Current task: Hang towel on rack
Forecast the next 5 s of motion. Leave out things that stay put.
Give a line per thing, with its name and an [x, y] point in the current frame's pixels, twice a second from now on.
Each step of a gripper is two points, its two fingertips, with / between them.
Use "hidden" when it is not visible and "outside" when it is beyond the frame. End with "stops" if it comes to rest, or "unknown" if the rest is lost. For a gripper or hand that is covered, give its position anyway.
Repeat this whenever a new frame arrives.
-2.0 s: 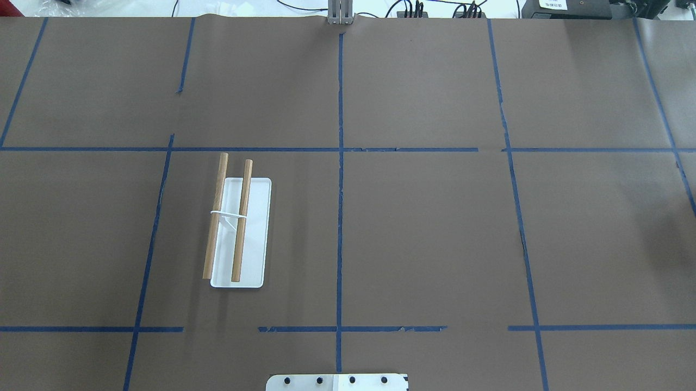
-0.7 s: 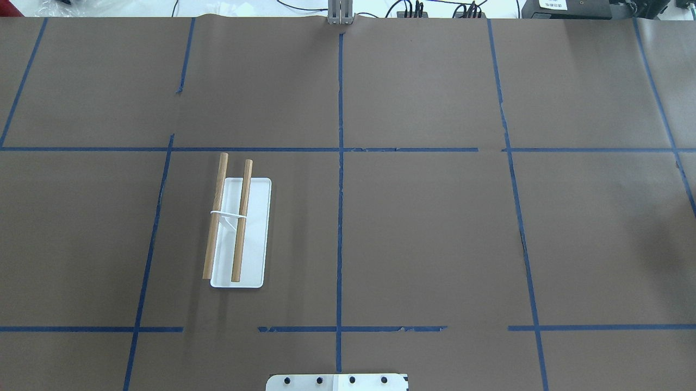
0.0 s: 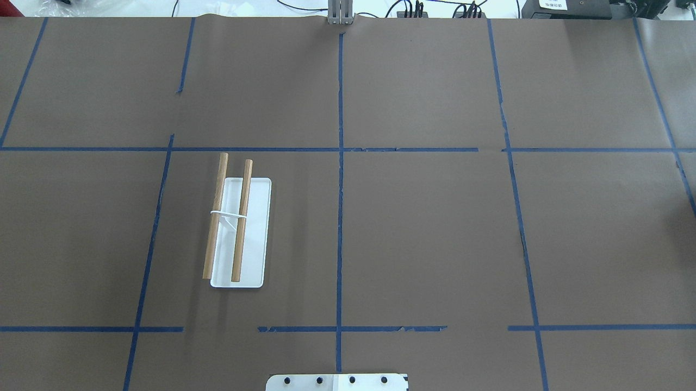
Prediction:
purple towel: hidden hidden hidden [675, 165] [604, 124] [532, 116] [459, 135] [389, 154] [369, 166] [350, 177] [343, 183]
robot's left gripper: outside outside outside outside outside [25, 55]/[65, 55] [165, 90]/[204, 64] [240, 126]/[272, 90] [278, 143]/[306, 105] [292, 156]/[322, 118] [295, 162]/[324, 126]
robot's right gripper: outside outside outside outside [661, 80]/[661, 80] [515, 93]/[516, 93] [435, 107]/[435, 107] [395, 123]/[396, 123] [362, 137]/[363, 137] [348, 147]/[349, 146] [333, 159]/[334, 159]

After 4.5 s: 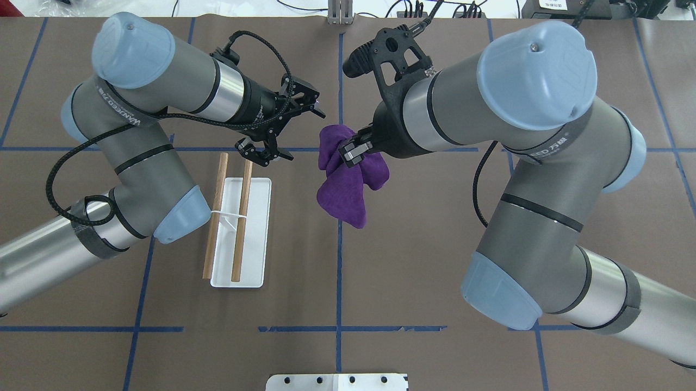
purple towel: [350, 177] [343, 182] [336, 187] [332, 191] [335, 200] [305, 181] [283, 190] [264, 206] [245, 205] [238, 205] [249, 207]
robot's left gripper: [291, 155]/[321, 117] [295, 162]/[324, 125] [304, 159]/[321, 139] [313, 149]/[313, 149] [308, 144]/[309, 144] [292, 140]/[293, 139] [266, 145]/[267, 144] [214, 165]/[214, 165] [169, 177]/[169, 177] [152, 175]/[153, 175] [127, 174]/[152, 164]
robot's right gripper: [349, 146]/[350, 146] [334, 159]/[334, 159] [332, 161]/[332, 160] [334, 161]/[334, 161] [338, 162]/[340, 161] [357, 178]/[388, 158] [418, 162]/[459, 142] [491, 141]/[528, 117] [564, 125]/[595, 97] [608, 116]/[636, 86] [661, 114]/[691, 89]

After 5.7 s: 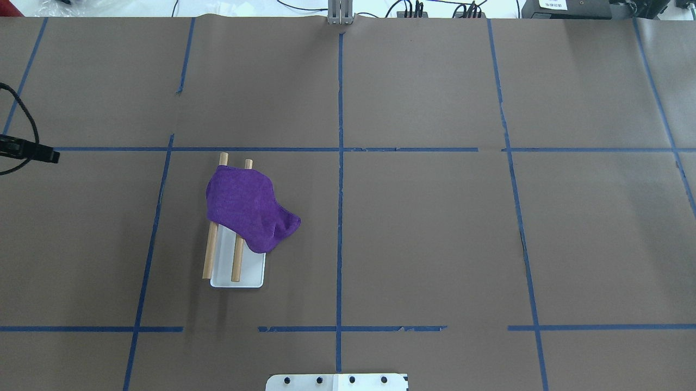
robot's left gripper: [11, 150]/[54, 158] outside outside outside outside outside stops

